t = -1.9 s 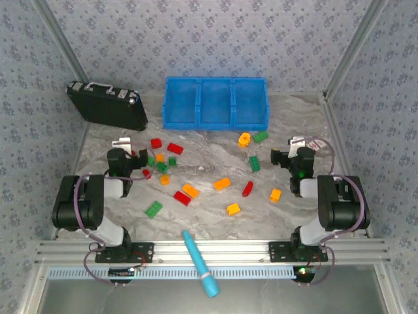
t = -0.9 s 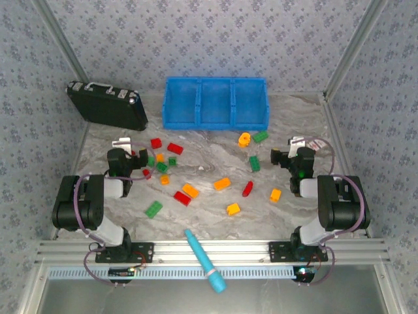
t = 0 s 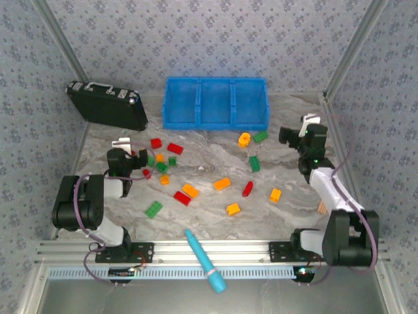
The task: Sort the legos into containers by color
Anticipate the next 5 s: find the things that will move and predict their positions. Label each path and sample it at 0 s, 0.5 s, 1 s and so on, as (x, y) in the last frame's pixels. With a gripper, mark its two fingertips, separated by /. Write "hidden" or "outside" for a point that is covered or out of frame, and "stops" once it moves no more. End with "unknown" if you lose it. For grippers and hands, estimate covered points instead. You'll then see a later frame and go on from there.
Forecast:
green rectangular brick: (260, 137) (260, 137) (260, 137) (260, 137) (259, 137) (259, 137) (260, 137) (263, 139) (264, 134) (254, 108) (249, 114)
robot's left gripper: (119, 152)/(141, 150) (111, 107)/(137, 104) (125, 122)/(152, 123) (122, 133)/(149, 137) (123, 133)/(150, 138) (123, 133)/(150, 139) (125, 134)/(151, 140) (126, 134)/(152, 140) (127, 133)/(153, 139) (127, 131)/(153, 138) (131, 133)/(156, 140)
robot's right gripper: (286, 129)/(310, 132) (277, 138)/(295, 149) (257, 134)/(272, 146) (258, 129)/(271, 139) (259, 133)/(269, 140) (258, 134)/(268, 140) (258, 134)/(268, 140) (262, 138)/(268, 140) (267, 135)/(272, 137) (255, 100)/(261, 101) (246, 113)/(252, 113)

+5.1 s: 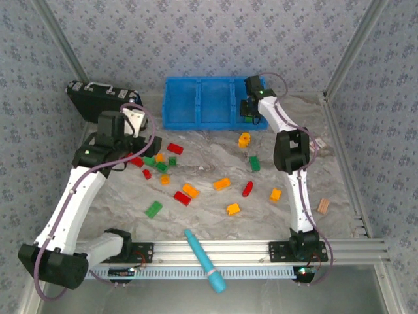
orange rounded brick: (244, 139) (244, 139) (244, 139) (244, 139) (245, 140) (237, 126) (222, 107) (216, 111) hidden hidden (214, 111)
robot's left gripper: (132, 134)/(157, 140) (136, 132)/(160, 138) (134, 134)/(159, 140) (133, 137)/(158, 143) (132, 124)/(158, 131) (124, 115)/(152, 123) (113, 132)/(142, 139) (106, 153)/(130, 145) (117, 170)/(131, 155) (126, 170)/(137, 155) (126, 171)/(135, 160)
robot's right gripper: (245, 113)/(253, 114) (246, 118)/(258, 120) (240, 135)/(255, 138) (239, 139)/(254, 142) (243, 137)/(252, 139) (238, 130)/(247, 131) (218, 99)/(227, 99) (213, 109)/(222, 108) (207, 110)/(222, 107) (210, 112)/(227, 108) (216, 113)/(233, 109)

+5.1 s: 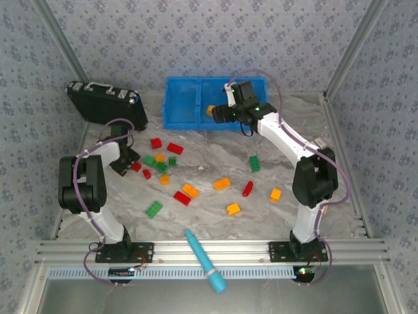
red rectangular brick: (134, 166) (138, 169) (152, 130) (182, 101) (182, 104) (183, 106) stops
orange sloped brick: (276, 195) (276, 195) (276, 195) (276, 195) (275, 195) (275, 195) (275, 196) (274, 167) hidden hidden (213, 118)
small red brick: (147, 174) (147, 174) (157, 183) stops
small light green brick: (150, 161) (151, 160) (159, 156) stops
robot's left gripper: (126, 171)/(135, 162) (133, 169)/(138, 164) (149, 127)/(154, 123) (178, 99)/(183, 95) (180, 109)/(190, 102) (174, 95)/(187, 88) (141, 83)/(160, 77) (103, 137)/(124, 129) (110, 162)/(132, 156) (115, 168)/(136, 165) (120, 175)/(140, 170)
robot's right gripper: (217, 113)/(235, 108) (224, 114)/(242, 110) (252, 134)/(272, 133) (273, 169)/(293, 175) (274, 193)/(293, 203) (268, 189)/(286, 198) (269, 192)/(282, 198) (271, 168)/(278, 170) (251, 99)/(258, 100) (209, 99)/(216, 98) (210, 118)/(222, 116)

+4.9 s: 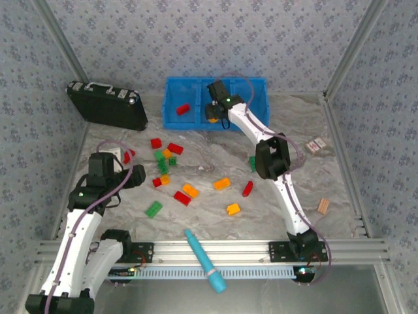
dark green rectangular brick: (255, 164) (255, 164) (255, 164) (255, 164) (252, 158) (250, 158) (250, 157) (250, 157) (251, 142) (252, 134) (253, 126)
robot's left gripper: (119, 175)/(140, 170) (122, 178)/(142, 172) (128, 180)/(147, 174) (133, 203)/(149, 191) (138, 218)/(153, 202) (138, 214)/(153, 199) (139, 215)/(154, 199) (140, 214)/(156, 199) (141, 217)/(157, 201) stops
robot's right gripper: (211, 113)/(222, 111) (214, 118)/(229, 114) (249, 163)/(265, 160) (254, 164)/(270, 164) (251, 157)/(265, 158) (246, 156)/(260, 156) (240, 151)/(258, 150) (243, 155)/(253, 154) (246, 143)/(252, 142) (250, 98)/(256, 97) (245, 103)/(259, 101)

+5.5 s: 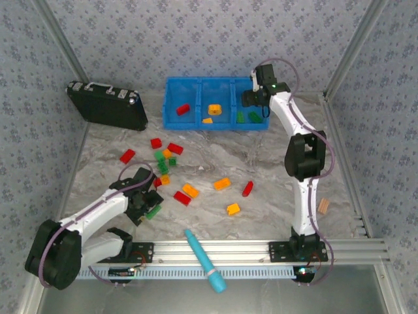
green rectangular brick: (152, 211) (150, 213) (153, 201) hidden (183, 134) (193, 131) (194, 130) (195, 131) (196, 129) (197, 128) (209, 118)
robot's left gripper: (144, 218)/(158, 204) (144, 218)/(156, 207) (149, 205)/(159, 194) (161, 155)/(169, 144) (184, 137)/(188, 125) (190, 135)/(194, 122) (192, 135)/(195, 122) (193, 136)/(195, 123) (192, 136)/(195, 123) (195, 142)/(200, 124) (167, 139)/(174, 119)
robot's right gripper: (247, 101)/(262, 99) (248, 100)/(264, 99) (253, 110)/(270, 109) (249, 136)/(266, 135) (211, 151)/(224, 141) (194, 143)/(205, 133) (186, 139)/(196, 130) (190, 135)/(195, 131) (191, 134)/(194, 131) (190, 132)/(193, 130) (208, 120)/(211, 118)

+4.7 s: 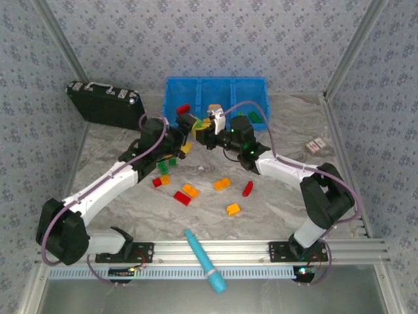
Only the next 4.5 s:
green rectangular brick: (197, 127) (220, 111) (245, 96) (242, 108) (241, 115) stops
robot's left gripper: (191, 143)/(196, 122) (155, 147)/(168, 130) (166, 167)/(186, 162) (216, 172)/(234, 177) (240, 185)/(255, 194) (241, 190)/(254, 199) (242, 188)/(253, 196) (244, 192)/(249, 196) (238, 176)/(242, 178) (199, 113)/(204, 114)
robot's right gripper: (194, 130)/(197, 128) (231, 103)/(235, 102) (242, 99)/(246, 99) (242, 102)/(252, 102) (261, 98)/(274, 98) (277, 113)/(293, 113) (278, 131)/(295, 133) (278, 136)/(296, 138) (277, 141)/(295, 144) (252, 177)/(268, 180)

